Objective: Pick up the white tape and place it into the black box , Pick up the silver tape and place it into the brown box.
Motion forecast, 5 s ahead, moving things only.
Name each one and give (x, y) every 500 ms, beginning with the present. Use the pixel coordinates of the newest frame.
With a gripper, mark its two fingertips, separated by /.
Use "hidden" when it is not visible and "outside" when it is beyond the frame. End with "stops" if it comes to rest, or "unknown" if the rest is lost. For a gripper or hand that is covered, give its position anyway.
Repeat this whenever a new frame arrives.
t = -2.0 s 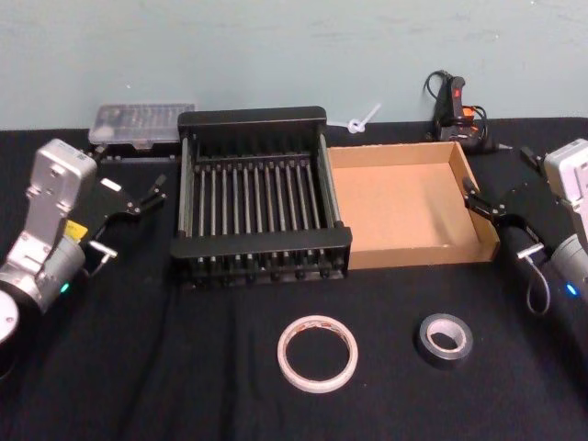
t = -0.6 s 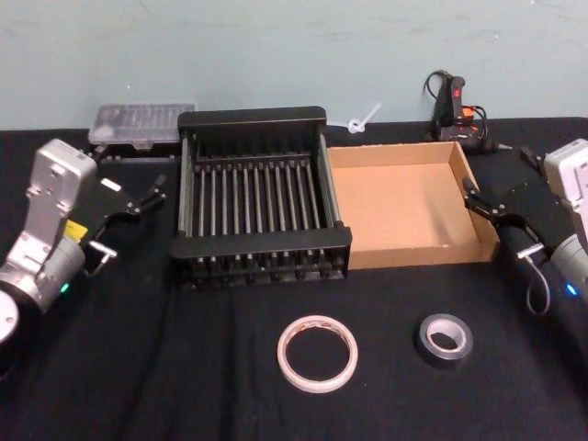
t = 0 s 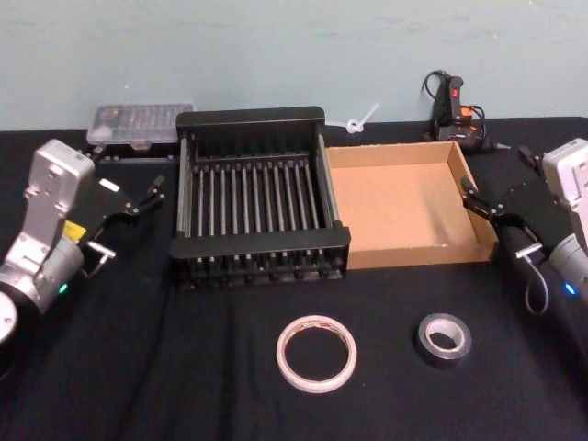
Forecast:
robot's right gripper: (467, 178)/(520, 151) (462, 181)/(515, 155) (454, 200)/(507, 176) (438, 253)/(487, 227) (443, 296)/(490, 269) (445, 321)/(490, 293) (443, 324)/(488, 297) (437, 320)/(482, 293) (436, 322)/(480, 295) (437, 321)/(478, 296) (448, 314)/(467, 302)

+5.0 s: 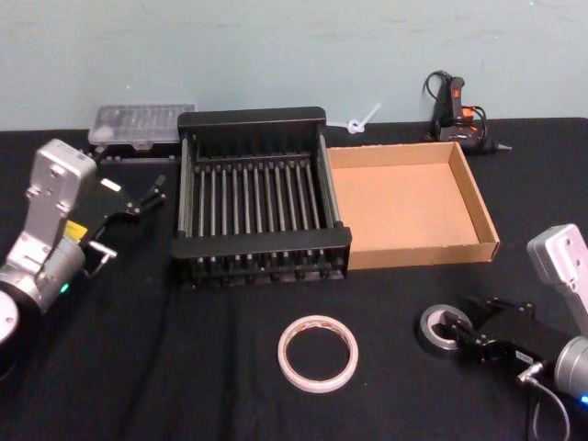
silver tape roll: (445, 330) (446, 308) (448, 287) (443, 258) (428, 218) (412, 178) (401, 168) (399, 193) stops
robot's right gripper: (448, 314)/(467, 302) (456, 311)/(463, 306) (455, 294)/(463, 289) (454, 230)/(462, 225) (442, 177)/(450, 172) (424, 155)/(432, 151) (411, 153)/(419, 149) (408, 155)/(422, 147) (397, 160)/(432, 142) (394, 162)/(437, 140) (396, 163)/(439, 140)

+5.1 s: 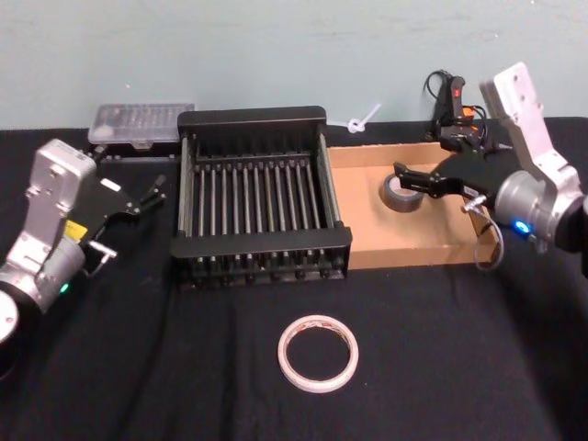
robot's right gripper: (397, 165)/(440, 142) (408, 208)/(451, 180) (391, 268)/(428, 231) (342, 310)/(372, 266) (314, 335)/(340, 290) (309, 346)/(334, 301) (308, 346)/(334, 302) (310, 348)/(335, 304) (310, 349)/(336, 305) (313, 341)/(331, 311) (322, 331)/(327, 321)

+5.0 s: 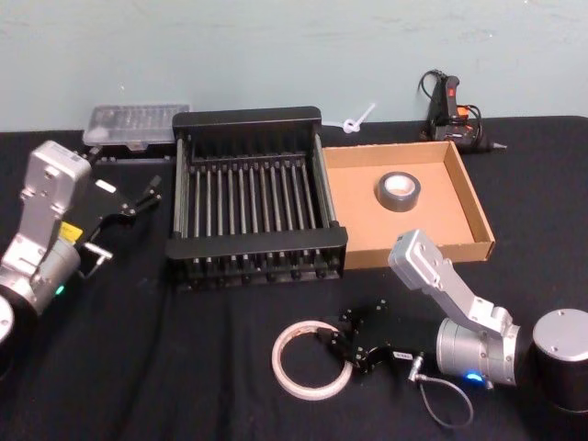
white tape roll: (312, 360) (316, 359) (319, 332) (318, 288) (313, 231) (305, 186) (290, 177) (276, 170) (275, 188) (273, 206) (273, 209)
robot's right gripper: (322, 331)/(327, 322) (323, 328)/(326, 323) (325, 303)/(328, 298) (329, 253)/(332, 247) (326, 195)/(330, 190) (314, 148)/(318, 144) (296, 142)/(300, 139) (289, 145)/(293, 142) (282, 149)/(296, 137) (273, 156)/(304, 130) (271, 158)/(306, 128)

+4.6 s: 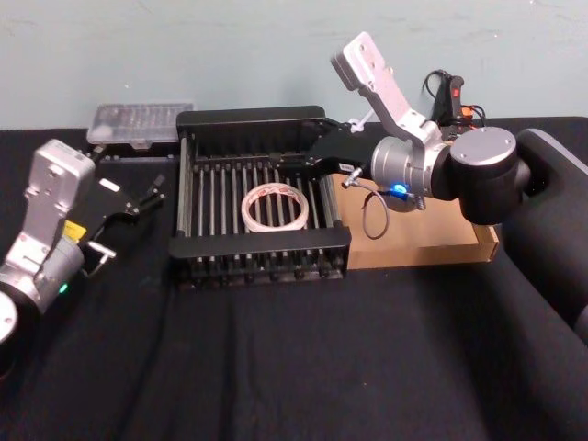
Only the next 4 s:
robot's right gripper: (272, 157)/(305, 129) (271, 158)/(306, 128) (293, 139)/(330, 108) (351, 125)/(395, 96) (411, 146)/(461, 123) (422, 168)/(472, 146) stops

